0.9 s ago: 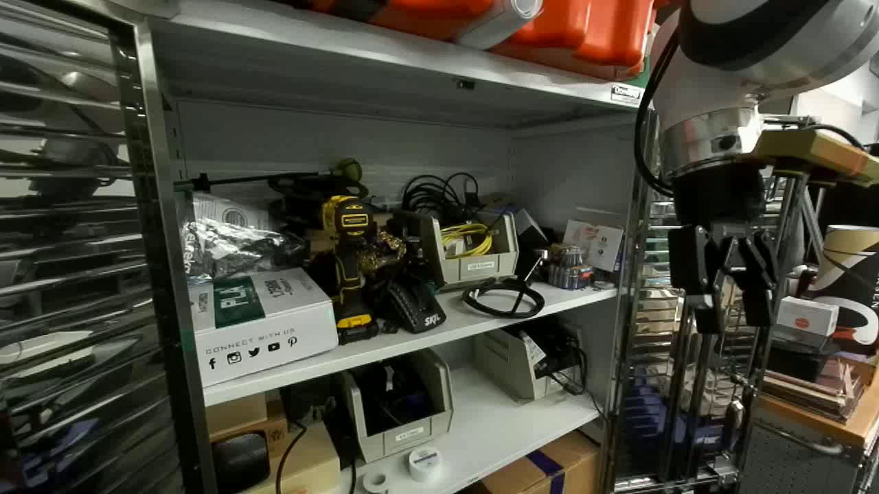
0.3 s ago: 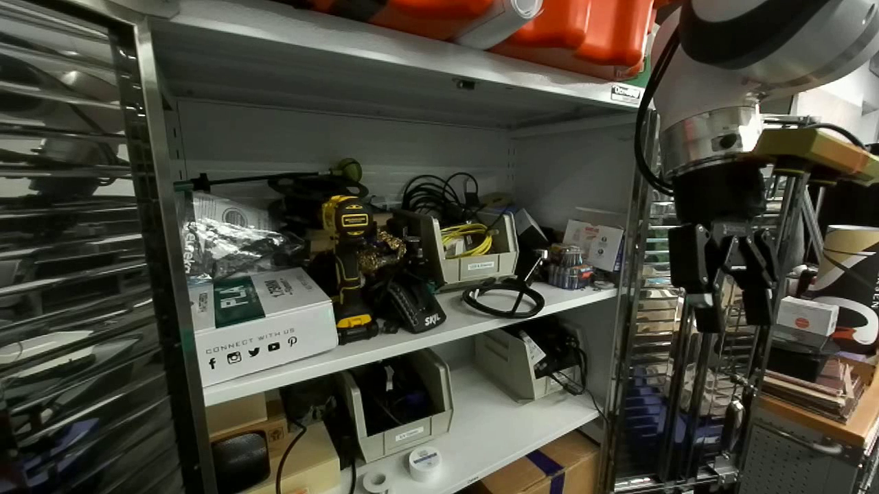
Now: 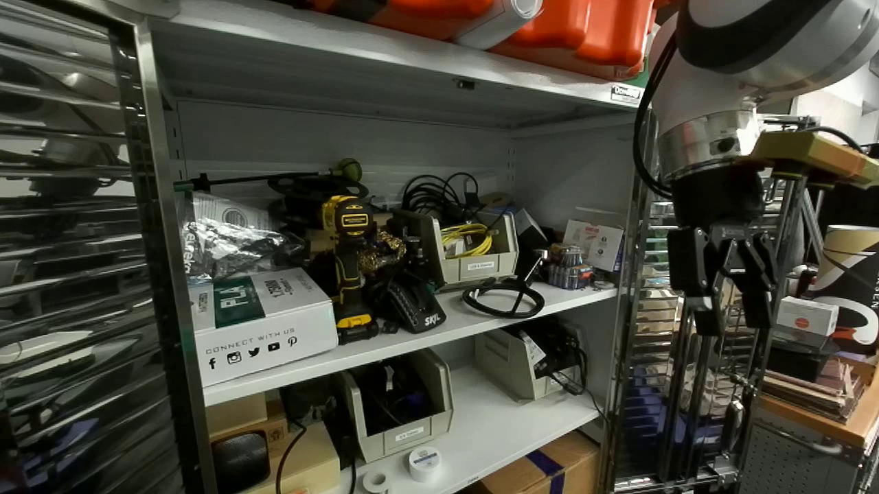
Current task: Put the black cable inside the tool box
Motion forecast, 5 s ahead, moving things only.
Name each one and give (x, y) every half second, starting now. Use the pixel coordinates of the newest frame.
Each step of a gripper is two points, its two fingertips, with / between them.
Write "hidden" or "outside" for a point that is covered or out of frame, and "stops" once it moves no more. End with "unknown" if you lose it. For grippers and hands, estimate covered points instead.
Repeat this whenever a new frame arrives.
gripper: (759, 328)/(713, 336) (703, 344)/(658, 353) (621, 330)/(576, 333) (571, 311)/(527, 305) (563, 314)/(518, 309) (561, 309)/(516, 302) (563, 301)/(519, 293) (569, 309)/(524, 298) (560, 316)/(516, 305) (557, 320)/(523, 311) (539, 315)/(531, 313)

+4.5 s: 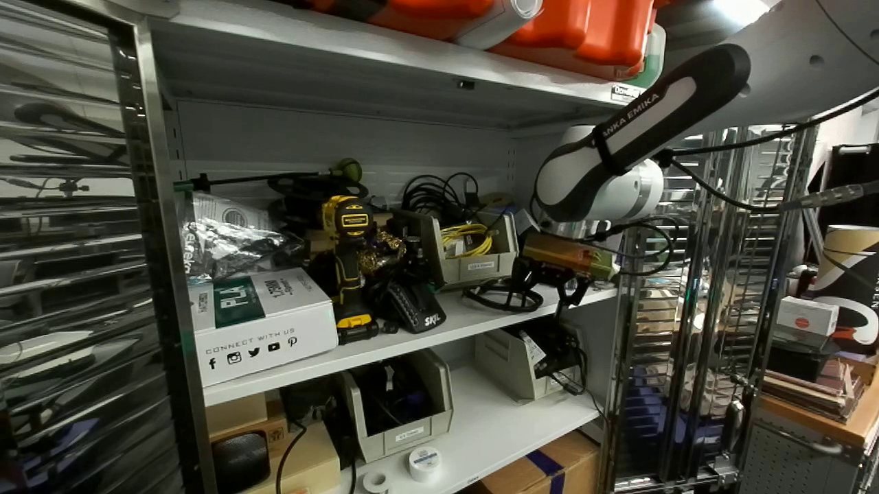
coiled black cable: (503, 298) (505, 300) (507, 302) (498, 282) (482, 246) (483, 223) (481, 224) (470, 228) (464, 232) stops
gripper: (555, 319)/(523, 311) (539, 315)/(532, 313) (545, 319)/(539, 318) (539, 288)/(534, 286) (519, 247)/(514, 244) (521, 227)/(516, 224) (520, 225)/(516, 223) (495, 220)/(491, 218) (496, 221)/(492, 219) (494, 227)/(481, 221) (510, 227)/(478, 210)

